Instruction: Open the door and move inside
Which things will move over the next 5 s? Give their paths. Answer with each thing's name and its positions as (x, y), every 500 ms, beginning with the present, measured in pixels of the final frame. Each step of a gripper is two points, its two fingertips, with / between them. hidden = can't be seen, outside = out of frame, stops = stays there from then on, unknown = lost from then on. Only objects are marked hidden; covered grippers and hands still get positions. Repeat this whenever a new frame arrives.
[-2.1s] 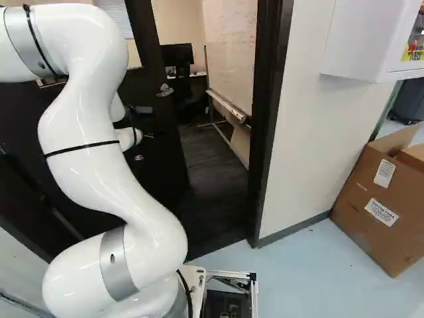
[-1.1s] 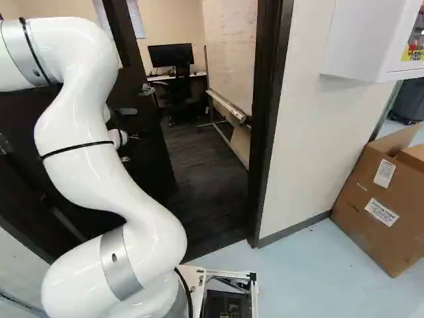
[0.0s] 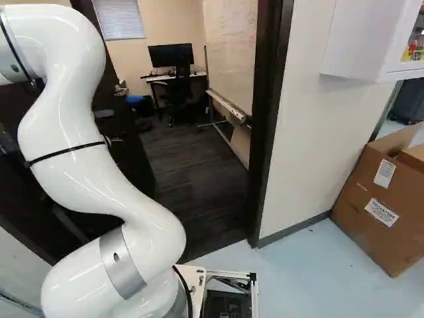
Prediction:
dark brown door: (71, 121) (67, 121) (65, 122) (61, 123) (52, 126) (43, 131) (40, 134) (40, 135) (42, 135) (44, 135) (48, 135)
black robot gripper: (91, 131)/(124, 134) (85, 132)/(118, 136) (80, 133)/(114, 137) (75, 133)/(111, 137) (74, 133)/(110, 138) (74, 133)/(111, 138) (79, 132)/(116, 136) (86, 132)/(123, 135) (95, 131)/(132, 134) (109, 130)/(148, 133) (129, 132)/(172, 135)

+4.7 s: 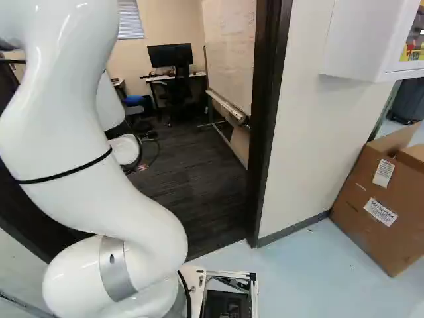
dark brown door: (46, 135) (50, 135) (52, 135) (53, 135) (53, 135) (53, 135) (52, 136) (50, 138) (51, 140) (56, 144) (64, 150)
black robot gripper: (116, 130)/(156, 133) (137, 133)/(182, 136) (150, 139)/(199, 143) (156, 147)/(211, 150) (157, 148)/(212, 151) stops

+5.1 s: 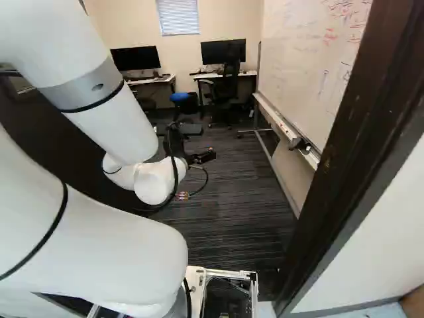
dark brown door: (66, 151) (73, 156) (72, 160) (70, 164) (67, 168) (63, 172) (59, 177) (50, 187) (38, 207) (27, 240) (22, 262)

